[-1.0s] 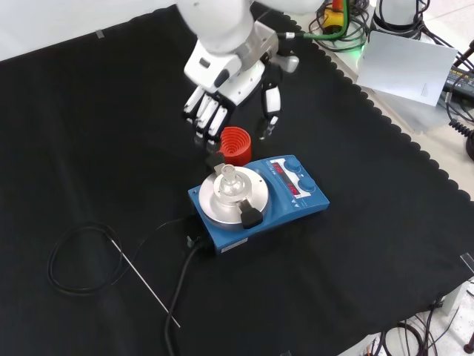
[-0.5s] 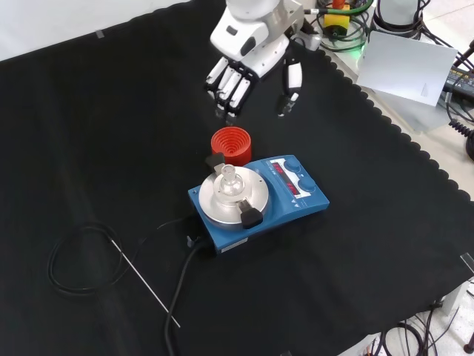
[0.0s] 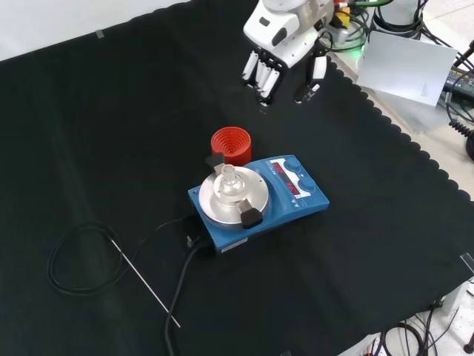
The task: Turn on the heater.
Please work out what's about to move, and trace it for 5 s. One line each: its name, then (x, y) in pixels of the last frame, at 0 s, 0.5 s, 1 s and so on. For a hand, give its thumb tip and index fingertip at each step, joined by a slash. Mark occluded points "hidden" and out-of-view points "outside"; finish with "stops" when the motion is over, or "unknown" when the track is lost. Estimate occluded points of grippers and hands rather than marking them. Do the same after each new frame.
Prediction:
white five-fingered robot hand: (298, 102)/(263, 111) (308, 106)/(277, 118) (314, 117)/(285, 133) (320, 129)/(289, 148) (322, 140)/(293, 163) (328, 147)/(301, 172) (334, 149)/(306, 175) (335, 149)/(307, 176) (335, 151)/(308, 178) stops

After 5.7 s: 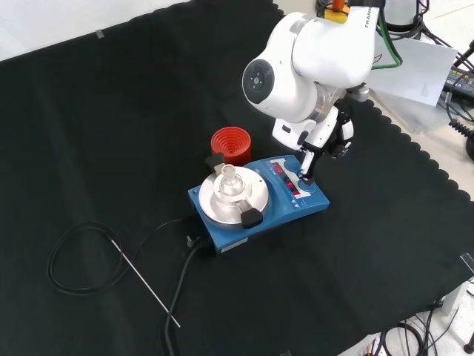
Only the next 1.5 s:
white five-fingered robot hand: (333, 156)/(308, 183) (332, 154)/(306, 181) (328, 144)/(300, 171) (329, 142)/(301, 170)

